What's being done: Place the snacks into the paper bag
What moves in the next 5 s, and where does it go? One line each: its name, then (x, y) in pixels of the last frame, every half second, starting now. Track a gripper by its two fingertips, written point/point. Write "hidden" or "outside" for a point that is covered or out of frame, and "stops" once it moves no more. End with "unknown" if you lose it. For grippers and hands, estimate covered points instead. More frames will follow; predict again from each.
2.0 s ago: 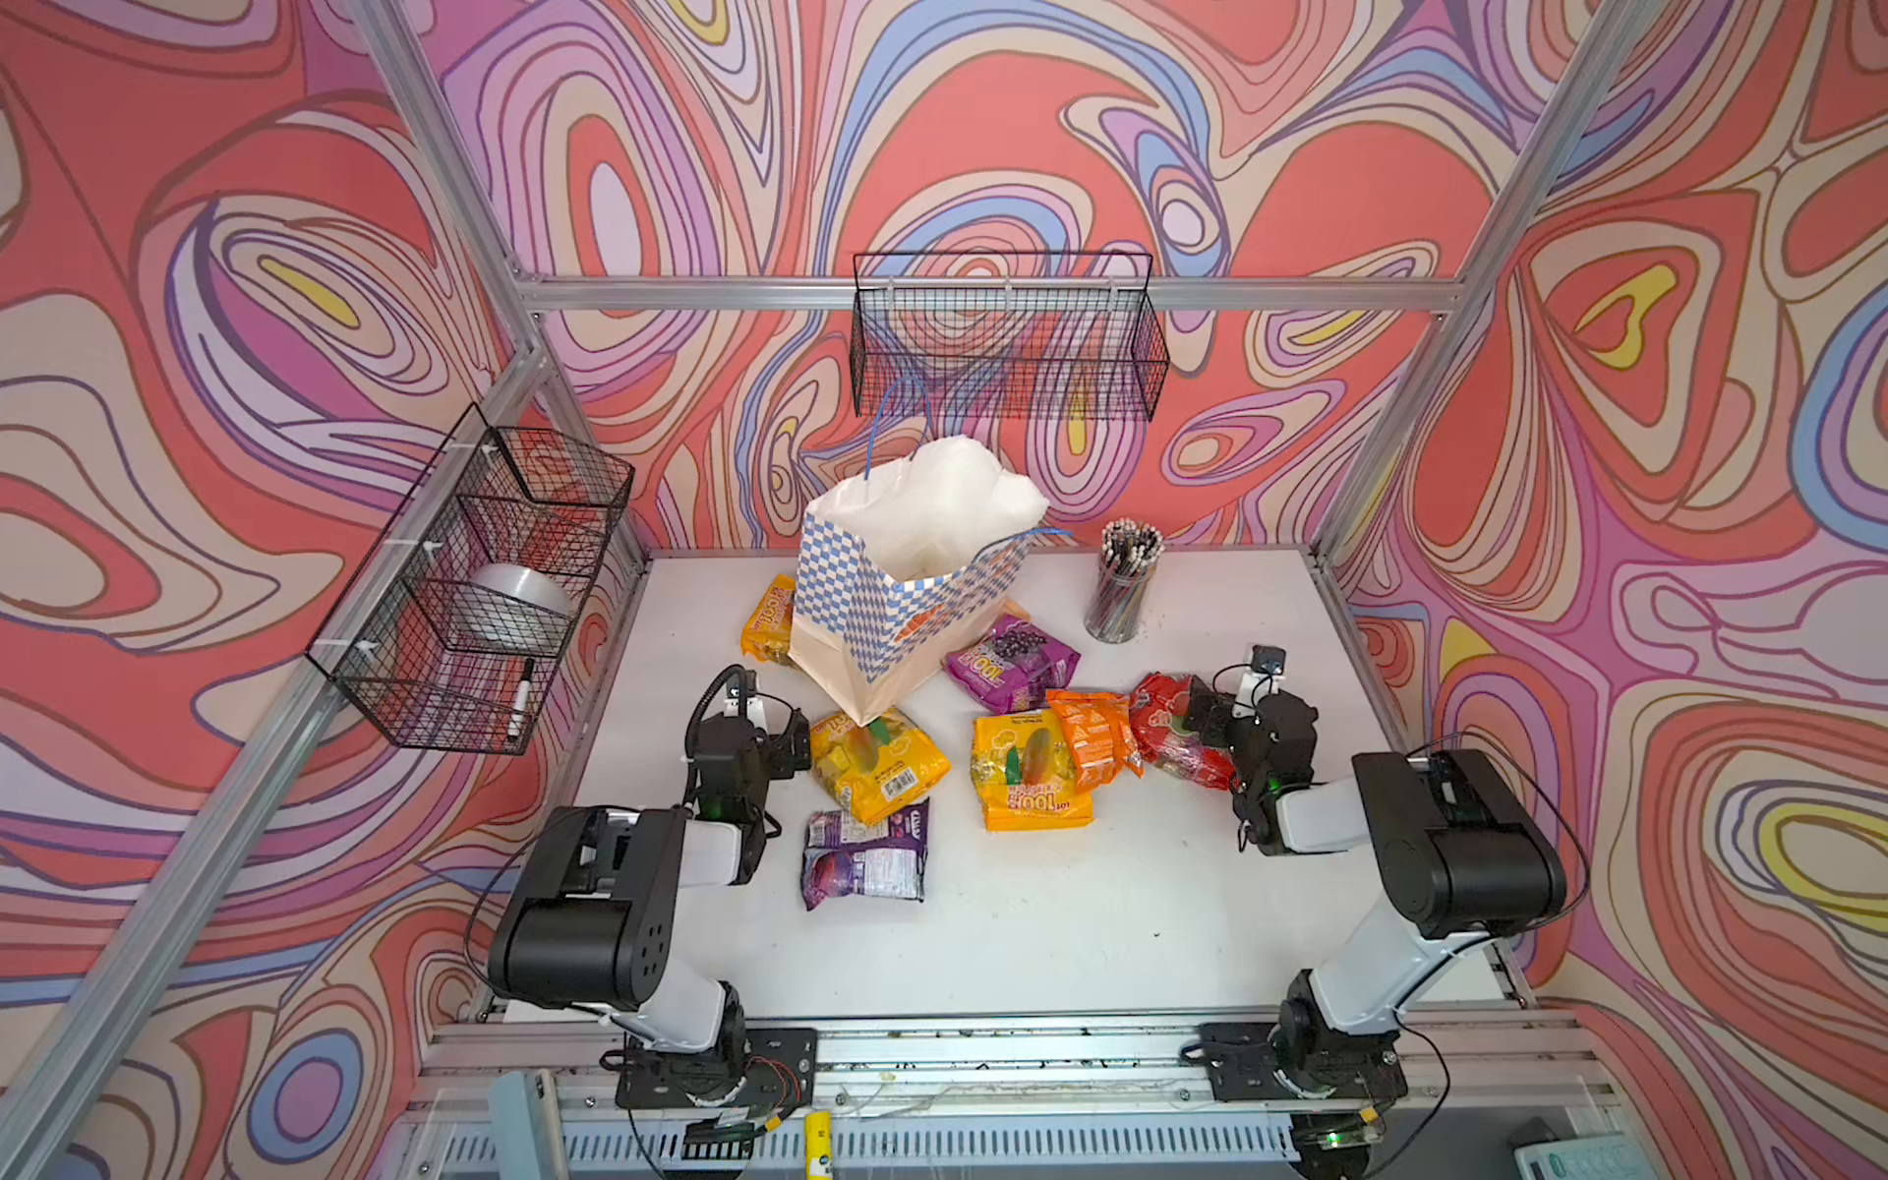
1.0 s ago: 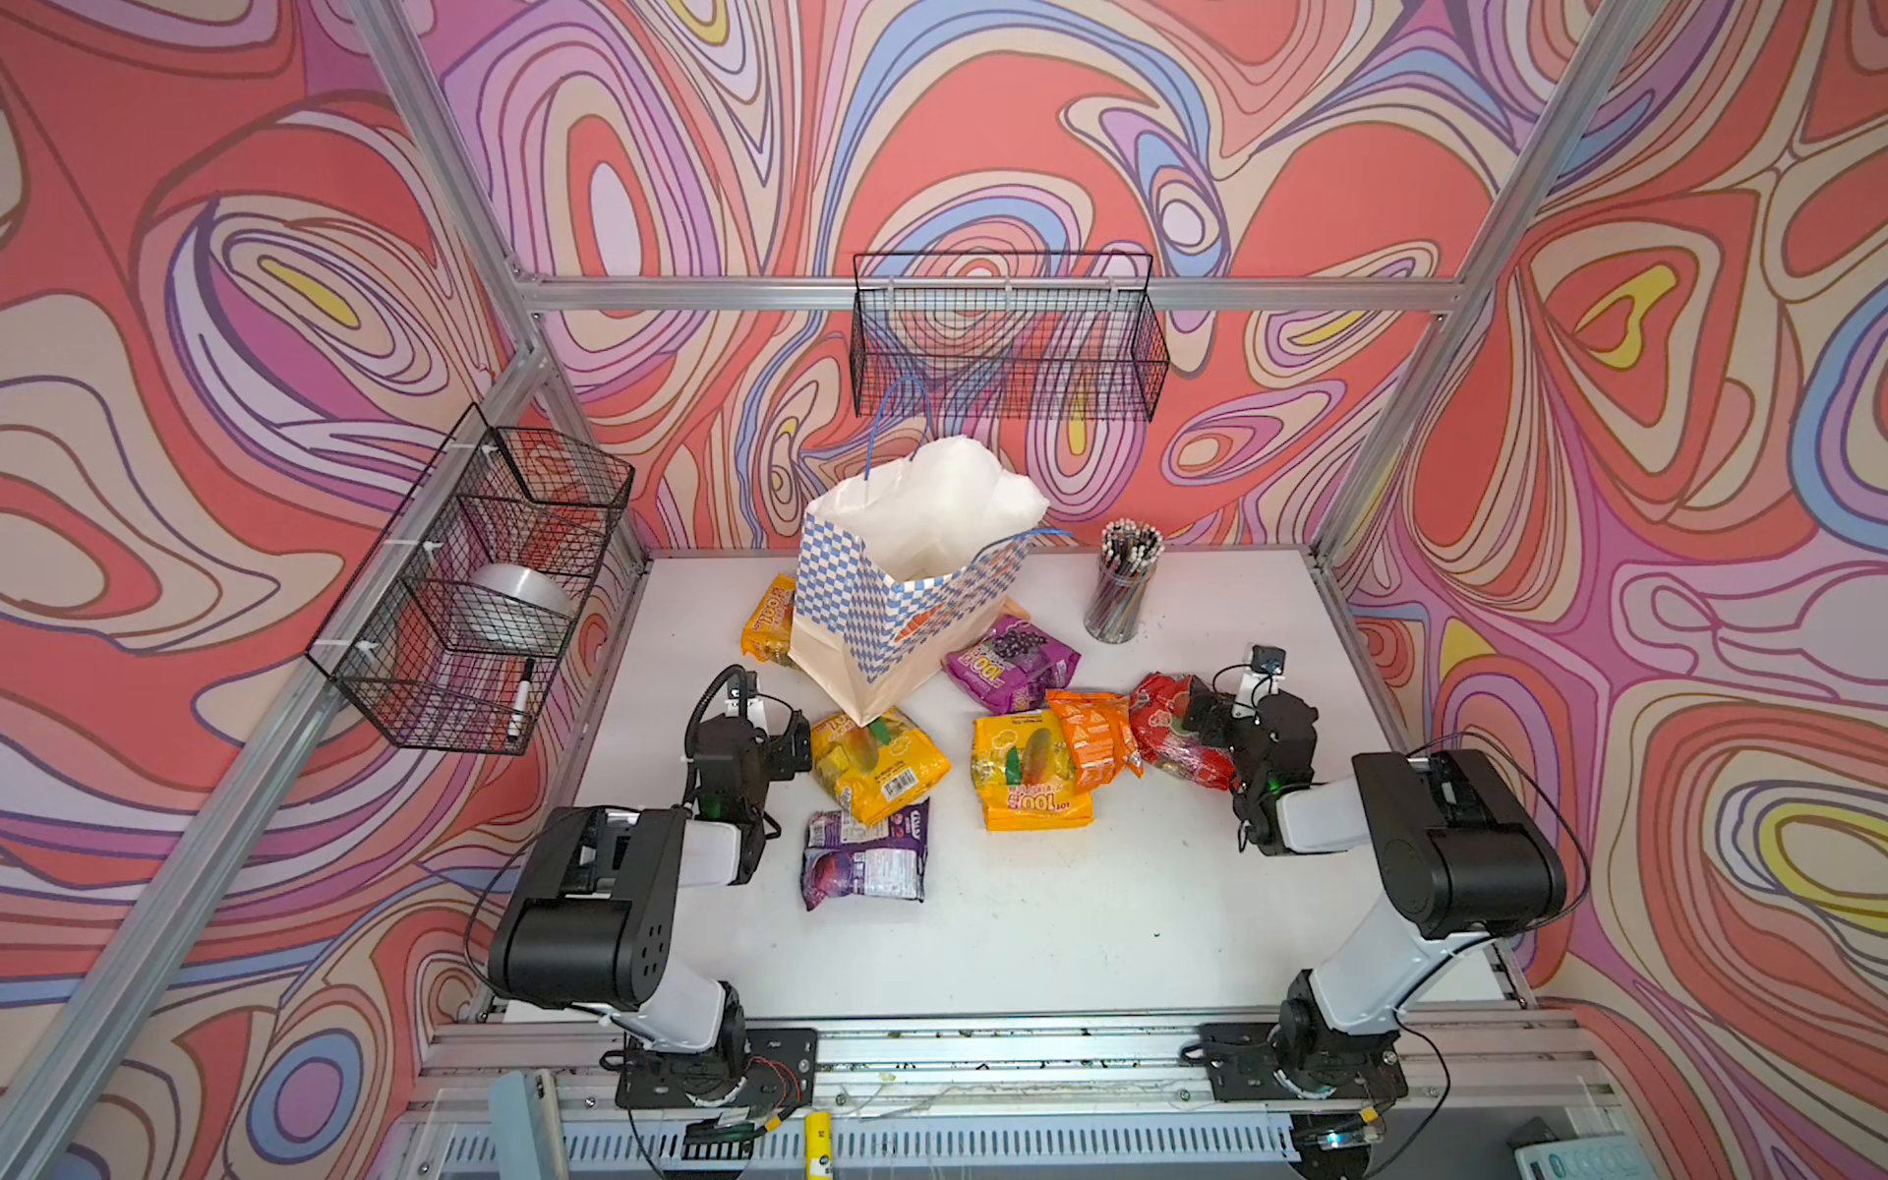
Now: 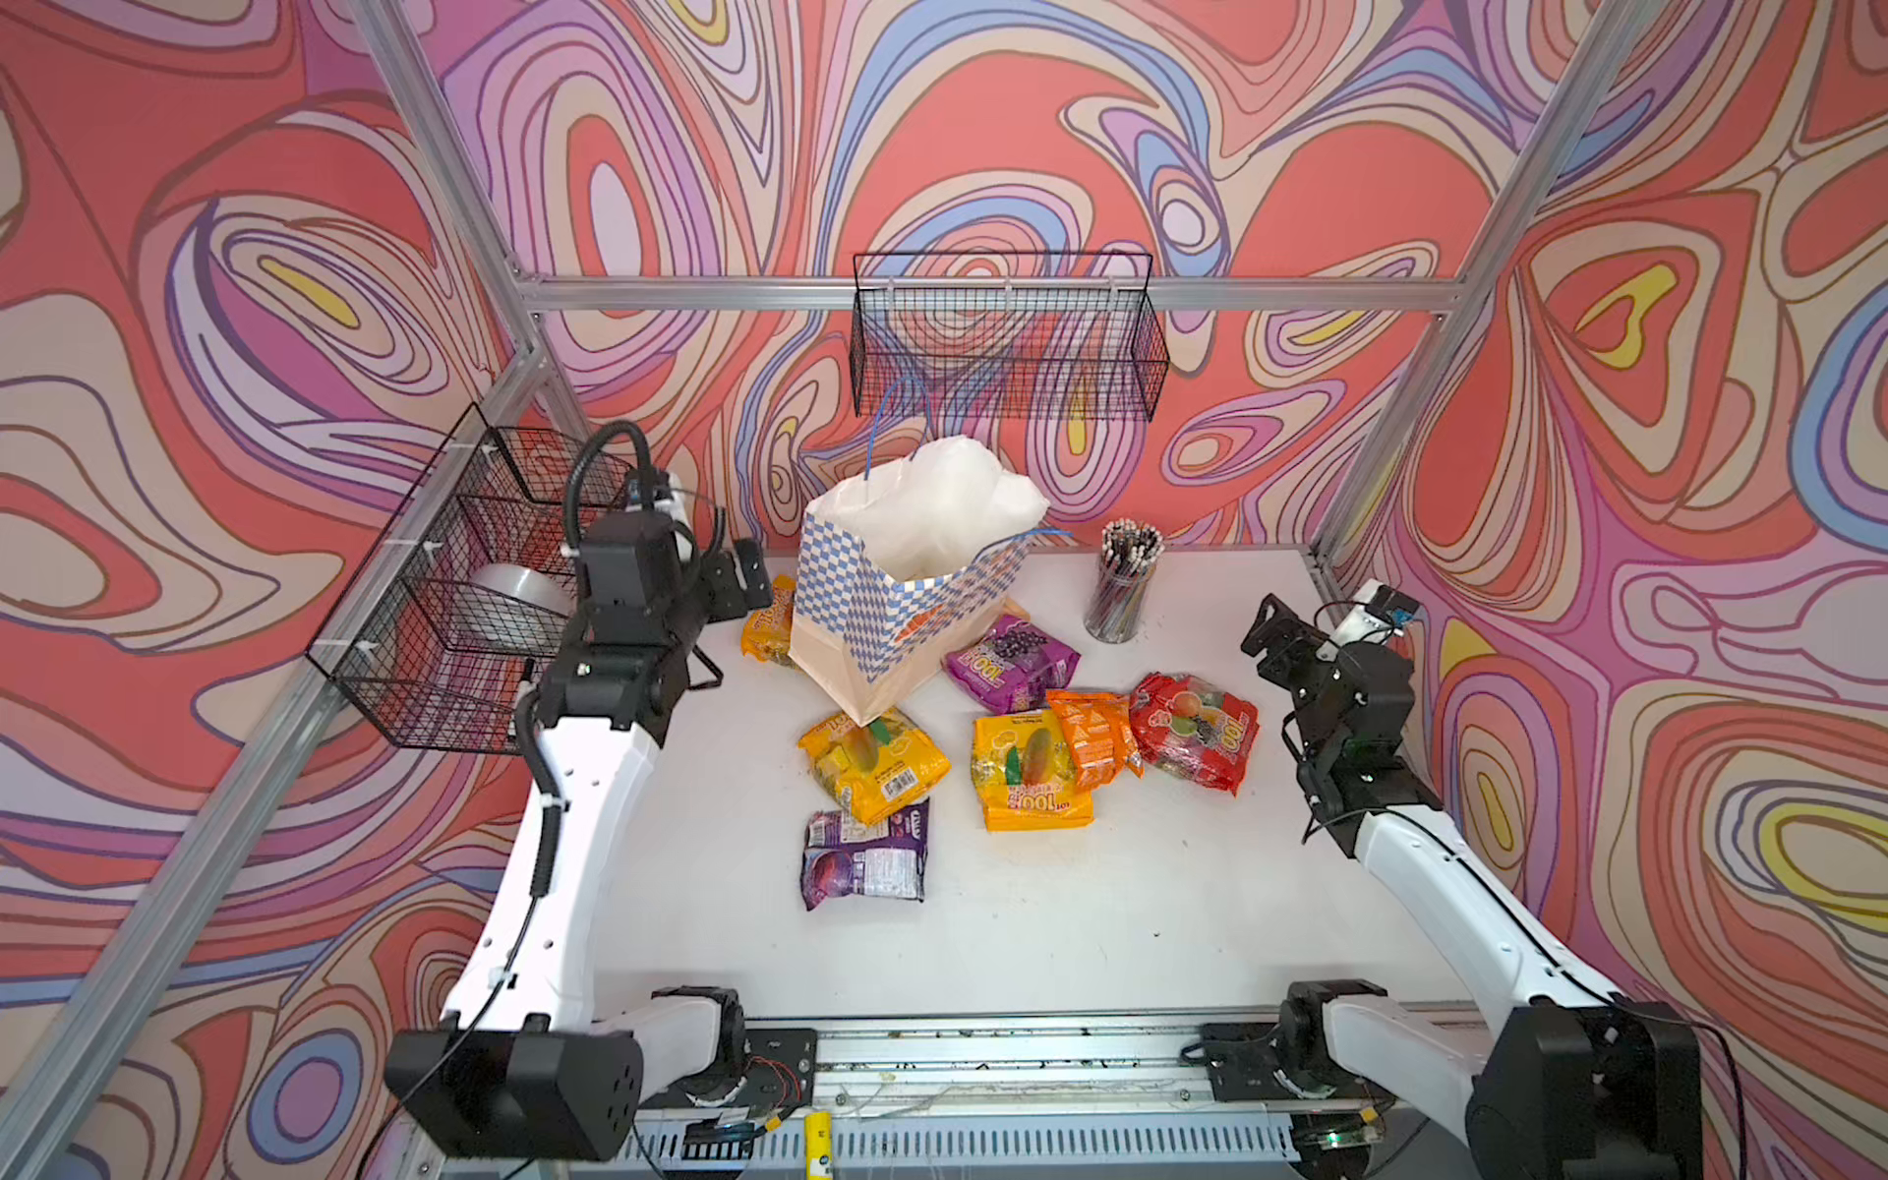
blue checkered paper bag: (909, 578) (909, 578) (909, 578) (914, 580) (867, 557) (791, 686) (788, 731) (800, 737) stops
red snack pouch: (1189, 729) (1189, 729) (1189, 729) (1189, 729) (1189, 729) (1189, 729) (1191, 724) (1229, 645) (1066, 616) (873, 683) (829, 730)
small orange snack packet: (1094, 735) (1094, 735) (1094, 735) (1094, 735) (1094, 735) (1094, 735) (1094, 744) (1120, 768) stops
robot's left gripper: (670, 562)/(757, 547) (801, 454)/(865, 471) (846, 478)/(884, 493) (863, 500)/(865, 501) (781, 499)/(784, 499) (691, 641)/(694, 641) (724, 691)/(726, 690) (742, 685)/(744, 684) (758, 687)/(761, 686) stops
robot's right gripper: (1268, 599)/(1333, 632) (1236, 638)/(1296, 673) (1240, 650)/(1301, 685) (1250, 661)/(1315, 698) (1227, 695)/(1286, 738) (1204, 706)/(1254, 749) (1212, 711)/(1213, 712) (1266, 628)/(1269, 631) (1052, 553)/(1055, 554) (859, 662)/(863, 662) (780, 735)/(784, 734)

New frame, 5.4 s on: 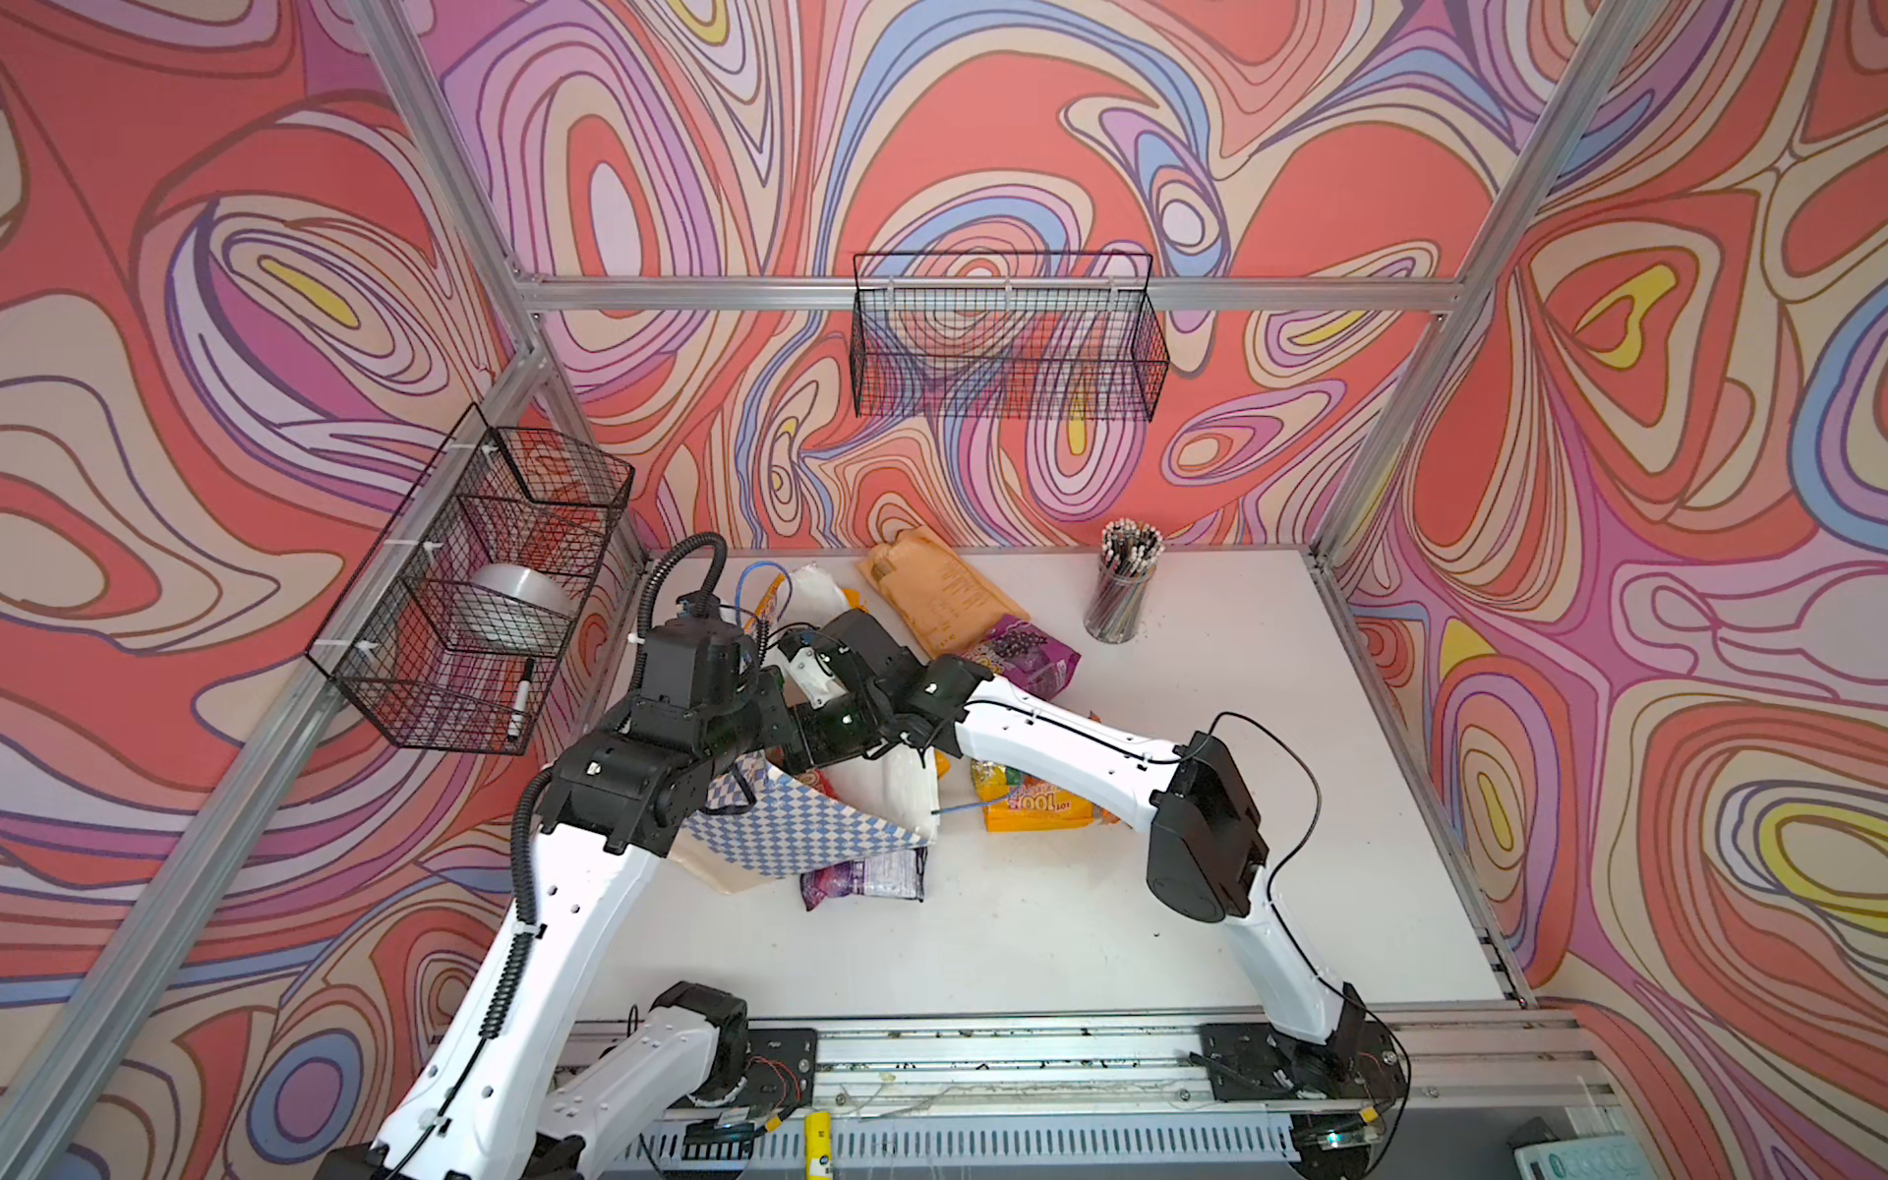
yellow snack pouch with orange logo: (1030, 770) (1030, 770) (1030, 770) (1030, 770) (1030, 770) (1030, 770) (1030, 770) (1030, 770) (1042, 766) (1058, 719) (1020, 650)
robot's left gripper: (769, 692)/(771, 691) (754, 687)/(756, 686) (719, 682)/(722, 681) (688, 681)/(691, 680) (691, 680)/(694, 679) (694, 681)/(697, 681) (668, 687)/(671, 687) (679, 689)/(682, 688) (719, 690)/(722, 689) (748, 694)/(750, 693) (764, 698)/(766, 697)
robot's right gripper: (751, 760)/(786, 751) (778, 683)/(836, 664) (961, 671)/(1026, 667) (1031, 724)/(1096, 741) (1031, 735)/(1092, 751) (1033, 650)/(1088, 663) (1032, 722)/(1086, 747) (1048, 741)/(1102, 766) (1037, 757)/(1056, 765) (1093, 717)/(1095, 718) (986, 625)/(988, 624)

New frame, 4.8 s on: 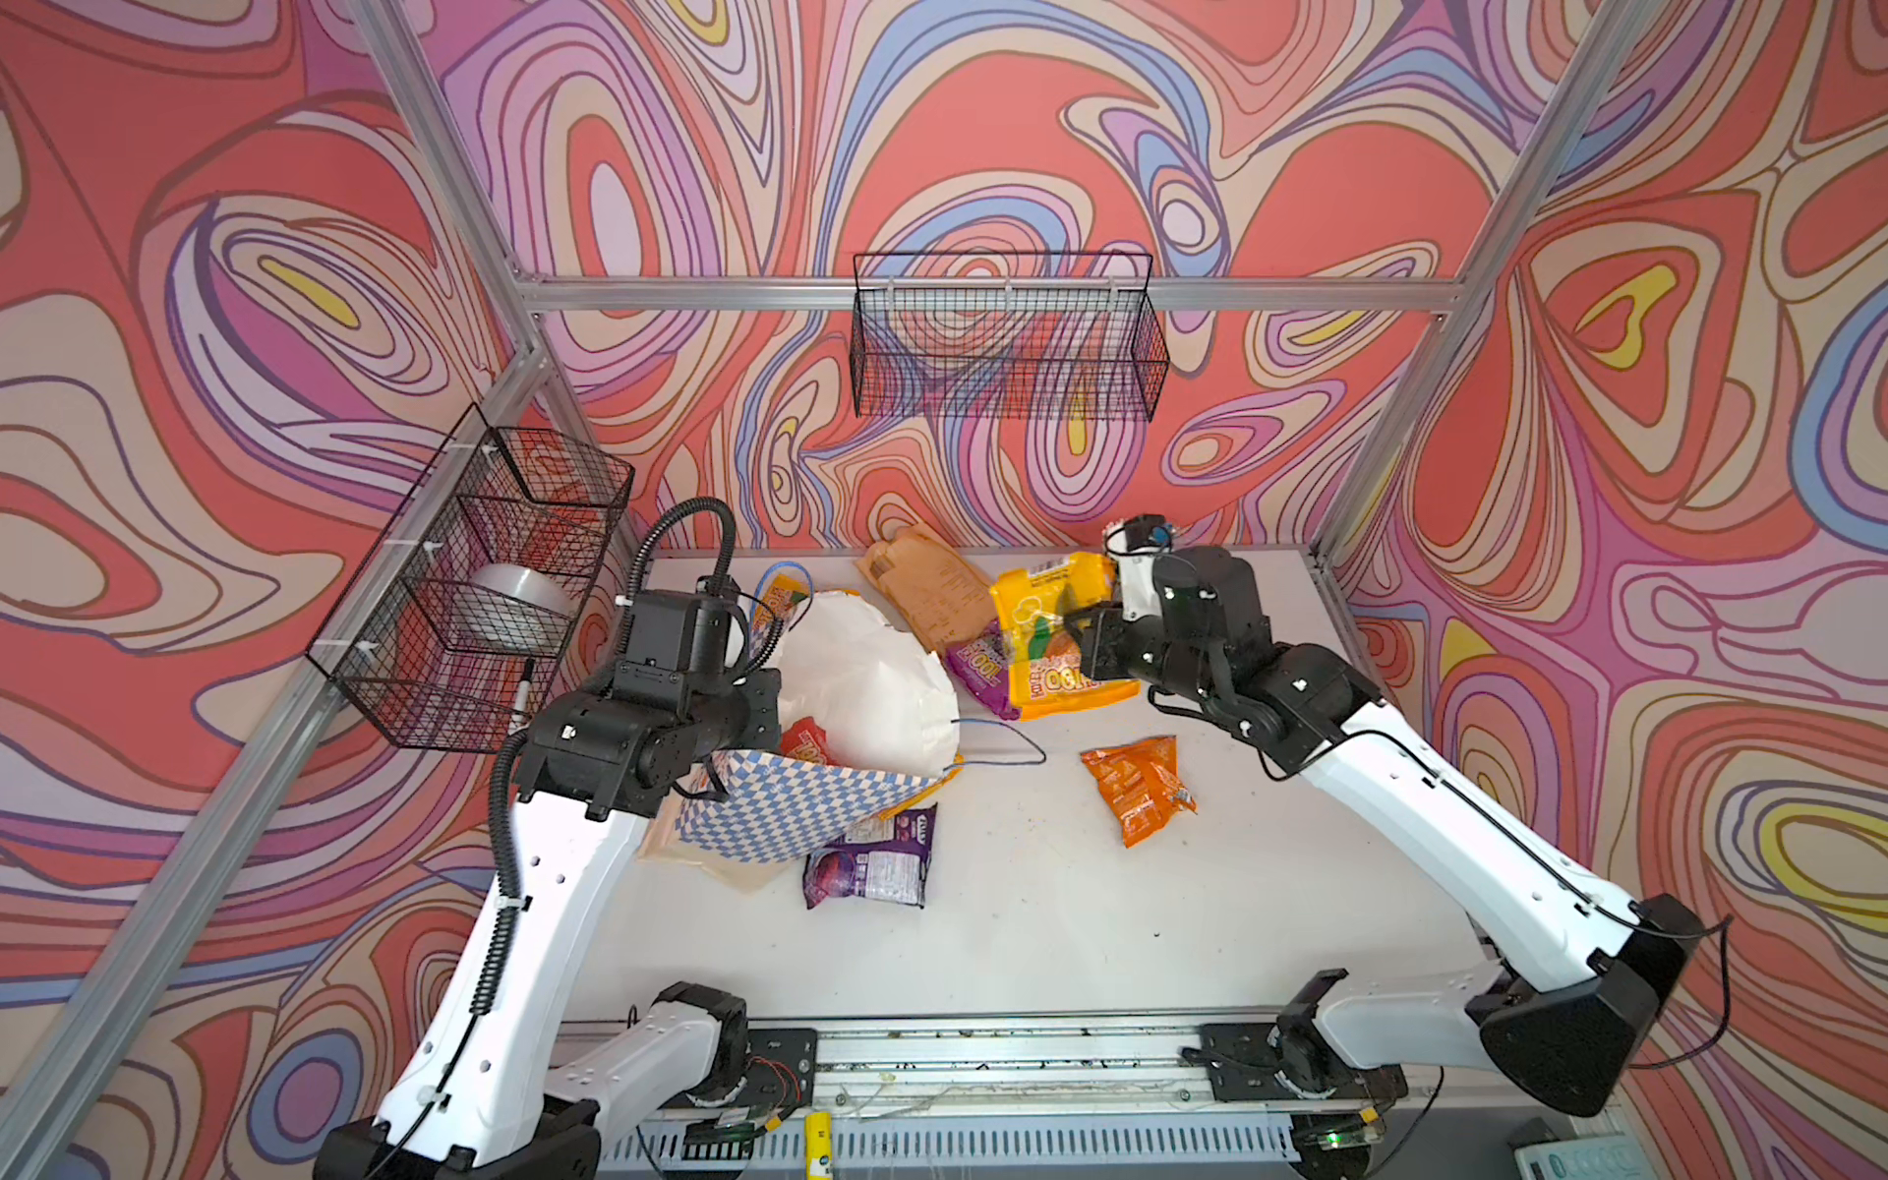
yellow snack pouch with orange logo: (1062, 634) (935, 682) (837, 707) (812, 731) (826, 755) (847, 772) stops
robot's right gripper: (1068, 619)/(1071, 619) (909, 677)/(911, 676) (849, 700)/(850, 698) (804, 689)/(806, 686) (768, 746)/(802, 687) (774, 681)/(818, 616) (835, 669)/(893, 619) (931, 756)/(980, 738) (973, 828)/(1032, 827) (962, 825)/(1001, 832) (953, 830)/(953, 830)

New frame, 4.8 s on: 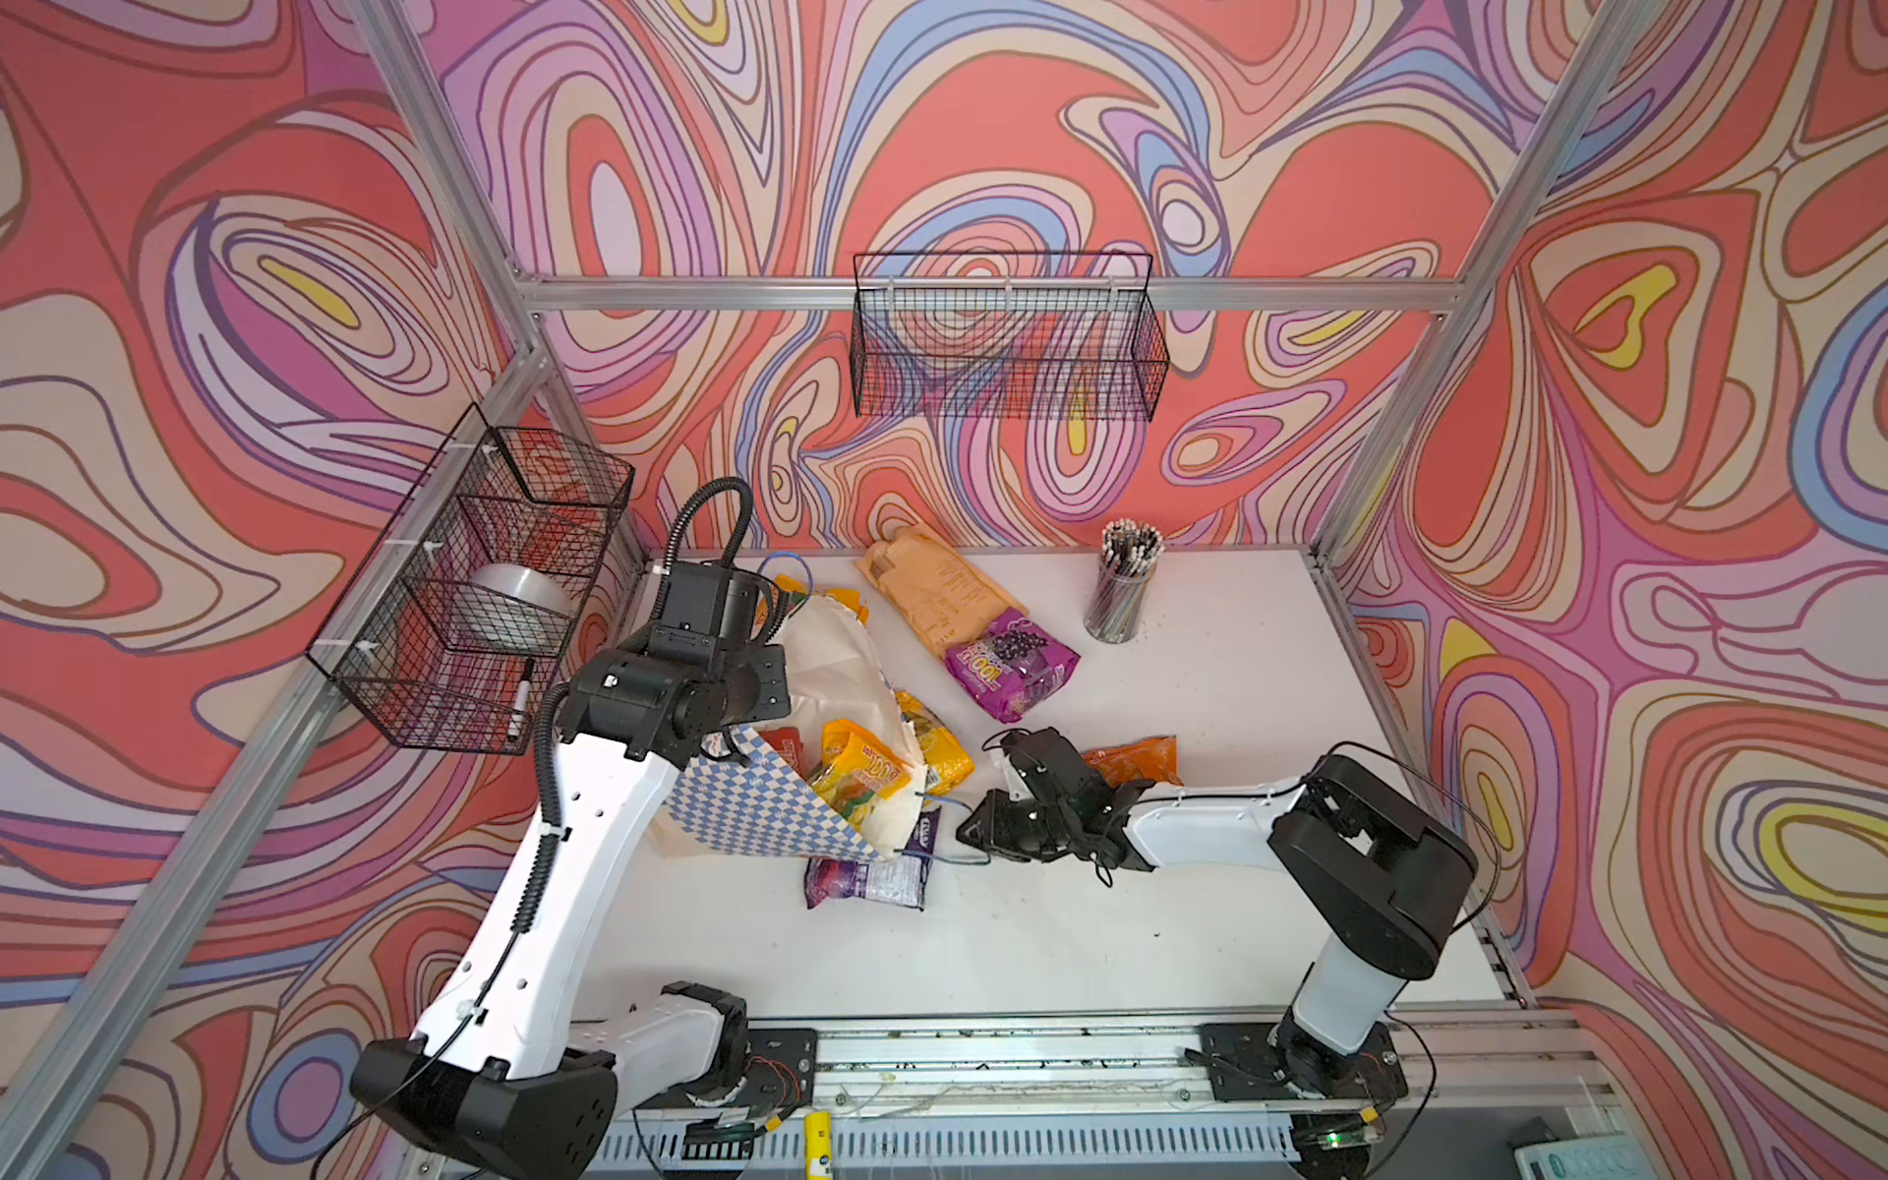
blue checkered paper bag: (799, 740) (778, 722) (772, 679) (734, 723) (755, 723) (823, 702) (811, 720) (797, 726) (785, 734) stops
red snack pouch: (770, 773) (776, 757) (815, 730) (763, 770) (791, 761) (861, 732) hidden hidden hidden hidden hidden
yellow snack pouch with orange logo: (855, 773) (833, 749) (776, 712) (722, 751) (743, 746) (814, 723) (802, 729) (788, 733) (775, 738) stops
yellow snack pouch with barcode: (909, 752) (908, 752) (906, 752) (906, 752) (909, 752) (950, 749) stops
magenta grape snack pouch: (1012, 664) (1012, 664) (1012, 664) (1012, 664) (1012, 664) (1012, 664) (1012, 664) (1012, 664) (1014, 666) (1025, 682) (1042, 708)
dark purple and white snack pouch: (870, 858) (870, 858) (870, 858) (870, 858) (870, 858) (944, 867) stops
robot's left gripper: (754, 681)/(757, 681) (700, 651)/(702, 650) (656, 649)/(658, 648) (642, 694)/(644, 693) (666, 698)/(669, 697) (743, 688)/(745, 688) (678, 712)/(680, 711) (649, 732)/(652, 731) stops
robot's right gripper: (958, 834)/(968, 837) (886, 686)/(886, 686) (799, 620)/(799, 620) (797, 655)/(797, 655) (834, 627)/(834, 627) (892, 590)/(892, 590) (827, 611)/(881, 602) (1032, 485)/(1092, 492) (961, 602)/(1015, 593) (944, 618)/(993, 600) (980, 654)/(1034, 643)

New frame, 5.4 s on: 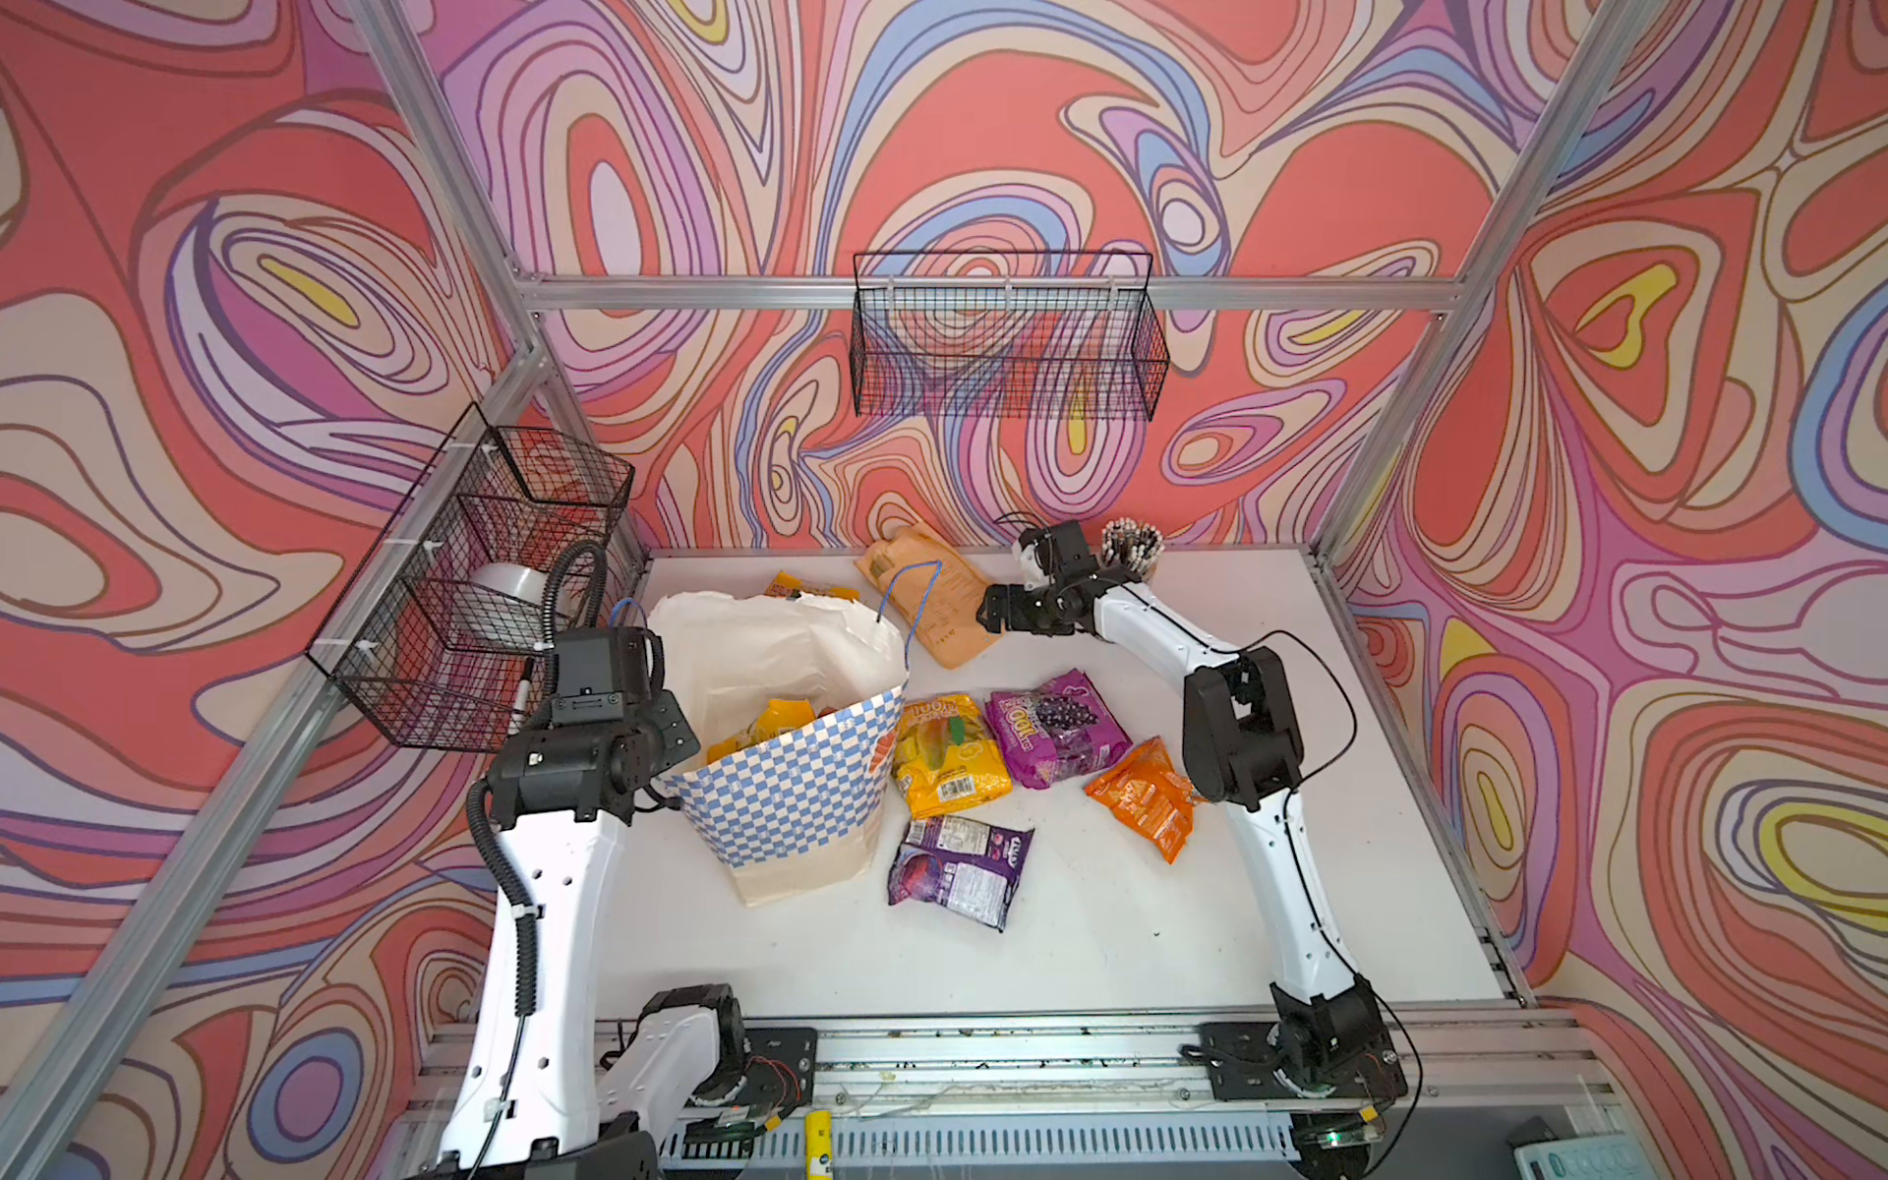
large tan pouch: (935, 593) (931, 595) (928, 599) (930, 609) (932, 617) (932, 617) (930, 618) (930, 623) (945, 611) (948, 539) (895, 541)
robot's left gripper: (646, 739)/(648, 738) (650, 737)/(652, 736) (653, 736)/(655, 735) (651, 737)/(653, 736) (650, 740)/(653, 739) (652, 742)/(655, 740) (655, 742)/(657, 740) (657, 743)/(660, 742) (696, 737)/(699, 736) (730, 724)/(733, 723) (699, 730)/(701, 729)
robot's right gripper: (980, 615)/(1029, 618) (990, 600)/(1026, 616) (984, 603)/(995, 610) (995, 626)/(995, 626) (1007, 573)/(1027, 585) (973, 625)/(1008, 633) (936, 626)/(975, 624) (936, 644)/(943, 644) (975, 614)/(975, 614) (1036, 489)/(1036, 489) (904, 538)/(904, 538)

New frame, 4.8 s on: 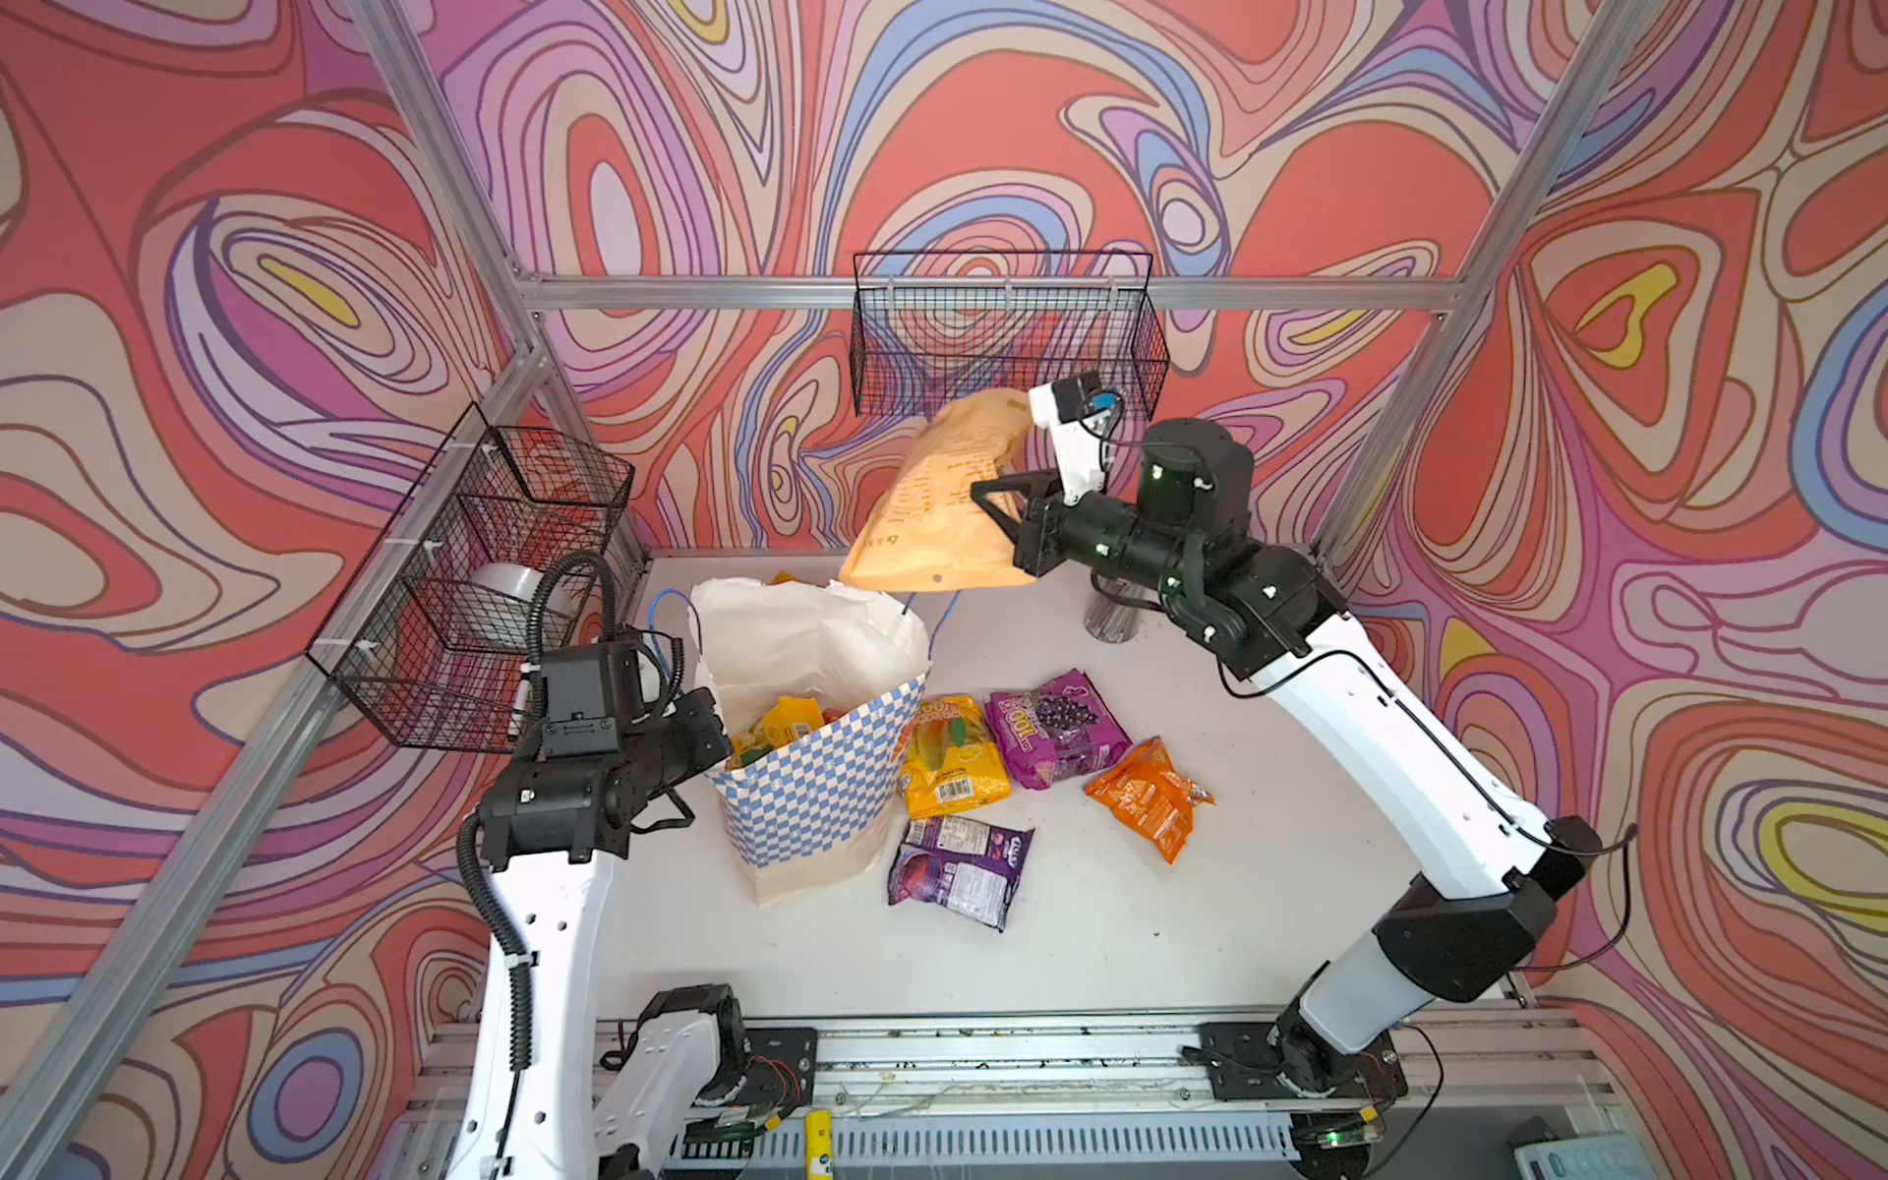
large tan pouch: (950, 496) (862, 613) (811, 698) (781, 697) (772, 716) stops
robot's left gripper: (716, 725)/(718, 724) (679, 737)/(681, 736) (677, 744)/(679, 742) (686, 745)/(688, 744) (702, 746)/(704, 745) (689, 746)/(692, 745) stops
robot's right gripper: (976, 489)/(976, 489) (842, 628)/(842, 628) (830, 672)/(830, 672) (799, 663)/(799, 663) (797, 691)/(797, 691) (803, 732)/(834, 715) (796, 636)/(857, 600) (1084, 583)/(1158, 584) (1163, 744)/(1224, 785) (1138, 763)/(1187, 805) (1143, 770)/(1174, 797)

